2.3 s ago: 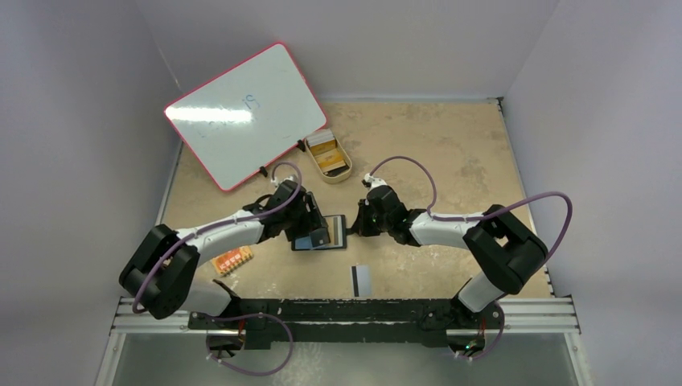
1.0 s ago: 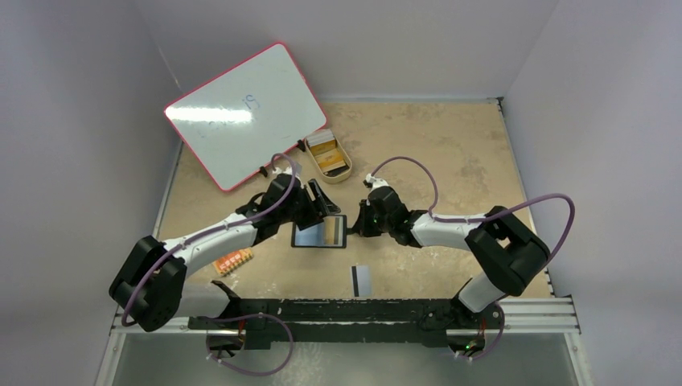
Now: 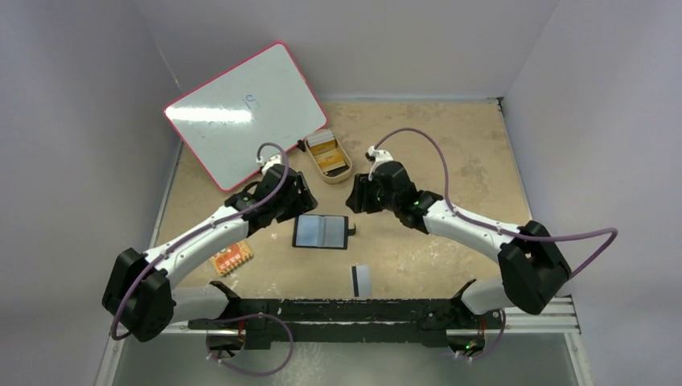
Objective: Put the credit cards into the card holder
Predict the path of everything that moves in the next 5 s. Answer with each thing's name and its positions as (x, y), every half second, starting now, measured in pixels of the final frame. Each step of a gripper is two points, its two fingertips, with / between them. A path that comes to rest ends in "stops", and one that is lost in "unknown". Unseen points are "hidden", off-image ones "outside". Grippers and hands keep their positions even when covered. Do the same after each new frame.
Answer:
gold credit card: (324, 147) (324, 147) (324, 147) hidden hidden hidden hidden hidden hidden (318, 147) (322, 189)
robot's left gripper: (296, 210)/(315, 202) (270, 207)/(290, 199) (260, 210)/(280, 203) (251, 206)/(272, 198) (251, 205)/(272, 198) (251, 206)/(272, 198) (251, 206)/(272, 198) (251, 205)/(272, 198) (251, 206)/(272, 198) (263, 224)/(281, 215) (275, 241)/(290, 233)
robot's right gripper: (348, 202)/(360, 200) (340, 147)/(350, 141) (328, 142)/(330, 129) (327, 146)/(326, 132) (325, 143)/(324, 131) (325, 140)/(325, 134) (326, 136)/(326, 136) (326, 136)/(326, 136) (329, 141)/(329, 141) (328, 144)/(328, 144) (329, 193)/(329, 193)

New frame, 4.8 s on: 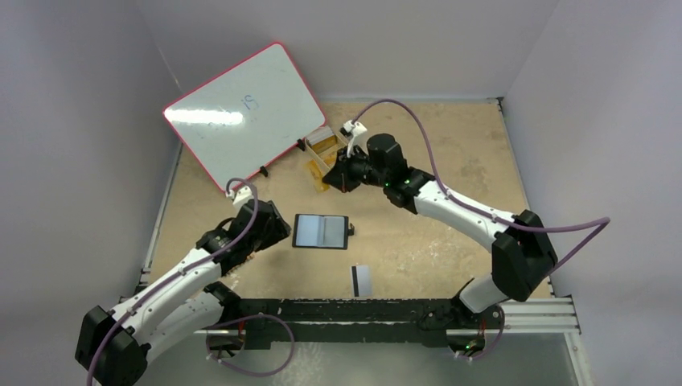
gold credit card: (318, 175) (331, 216) (335, 227) (332, 228) (329, 229) (328, 229) (327, 228) (326, 227) (322, 227) stops
robot's left gripper: (272, 235)/(289, 227) (281, 247)/(293, 241) (293, 246)/(300, 242) (294, 248)/(301, 243) (292, 242)/(300, 238) stops
robot's right gripper: (324, 178)/(324, 178) (337, 217)/(337, 217) (340, 228)/(340, 228) (339, 230)/(339, 230) (336, 231)/(336, 231) (334, 231)/(334, 231) (333, 231)/(333, 231) (331, 228)/(331, 228) (325, 232)/(327, 232) (325, 227)/(332, 228) (318, 230)/(324, 231)

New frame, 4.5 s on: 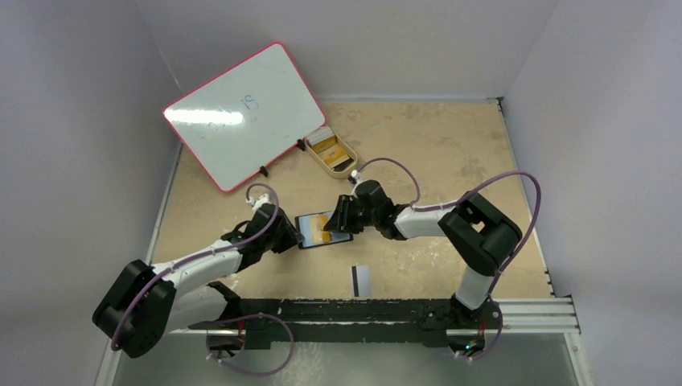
robot's left gripper: (297, 240)/(302, 237) (297, 240)/(303, 236) (299, 240)/(306, 236) (292, 235)/(306, 228) (287, 183)/(311, 179) (308, 147)/(328, 153) (310, 137)/(326, 148) (309, 133)/(324, 145) (311, 137)/(321, 145) stops
robot's right gripper: (325, 227)/(332, 228) (318, 230)/(324, 231) (316, 229)/(321, 229) (323, 223)/(329, 222) (342, 211)/(349, 210) (358, 208)/(365, 206) stops

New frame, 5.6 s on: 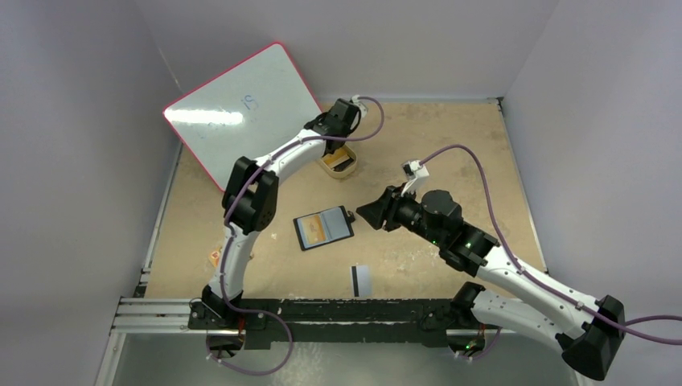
gold credit card: hidden hidden hidden hidden hidden hidden hidden (318, 207) (314, 219) (314, 224) (321, 216)
robot's left gripper: (319, 131)/(328, 140) (316, 138)/(327, 148) (316, 135)/(324, 142) (319, 136)/(323, 140) (324, 139)/(325, 141) (323, 136)/(325, 137) (312, 154)/(314, 154) (310, 207)/(311, 206) (312, 226)/(313, 225) (306, 230)/(307, 229) (315, 209)/(316, 209)
robot's right gripper: (358, 208)/(366, 206) (358, 208)/(366, 206) (359, 207)/(367, 205) (359, 207)/(367, 204) (357, 207)/(366, 204) (355, 207)/(365, 205) (355, 209)/(365, 208) (349, 211)/(359, 210) (348, 216)/(352, 215) (348, 216)/(352, 215) (333, 199)/(341, 197)

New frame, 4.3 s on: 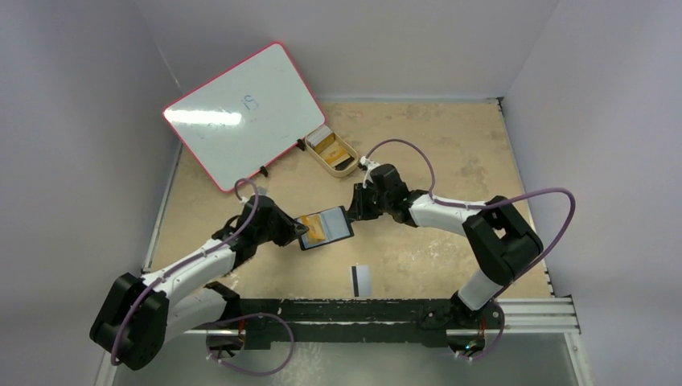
gold credit card: (311, 227) (319, 219) (326, 210) (332, 204) (332, 204) (331, 204) (325, 210) (316, 221) (315, 229) stops
gold card with black stripe: hidden hidden hidden (334, 203) (337, 202) (341, 200) (346, 199) (352, 197) stops
robot's left gripper: (306, 228)/(307, 227) (313, 216)/(314, 216) (321, 205)/(321, 204) (323, 206)/(323, 206) (324, 206)/(324, 206) (323, 207)/(323, 207) (317, 205)/(317, 205) (307, 220)/(308, 219) (309, 230)/(310, 230) stops
robot's right gripper: (347, 215)/(351, 214) (337, 204)/(346, 202) (333, 204)/(337, 203) (344, 200)/(344, 200) (345, 202)/(345, 202) (346, 203)/(346, 203) (353, 199)/(353, 199) (359, 187)/(359, 187) (360, 195)/(360, 195) stops

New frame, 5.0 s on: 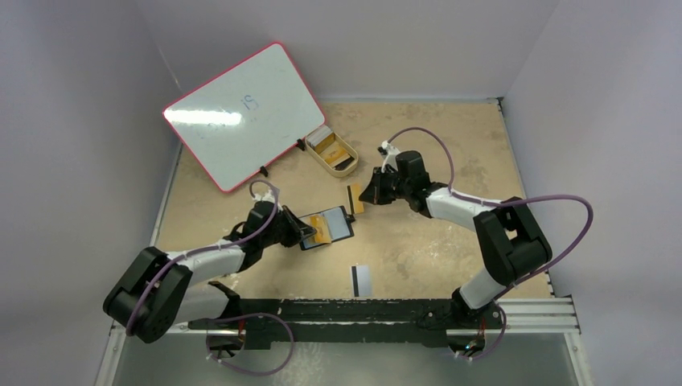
gold credit card: (320, 229) (321, 228) (323, 227) (324, 226) (327, 225) (329, 225) (331, 225) (336, 225) stops
gold card with black stripe: (356, 199) (357, 202) (357, 205) (358, 208) (358, 209) (359, 210) (360, 212) stops
robot's left gripper: (314, 230)/(315, 230) (314, 231)/(314, 230) (313, 228)/(314, 227) (319, 228)/(320, 227) (320, 226)/(324, 222) (311, 225)/(320, 219) (320, 222)/(329, 215) (331, 221)/(340, 215) (322, 217)/(334, 210) (295, 224)/(311, 215) (303, 224)/(318, 215)
robot's right gripper: (360, 197)/(360, 197) (362, 204)/(362, 204) (363, 206)/(363, 206) (363, 207)/(363, 207) (364, 208)/(364, 208) (364, 208)/(364, 208) (365, 211)/(365, 211) stops

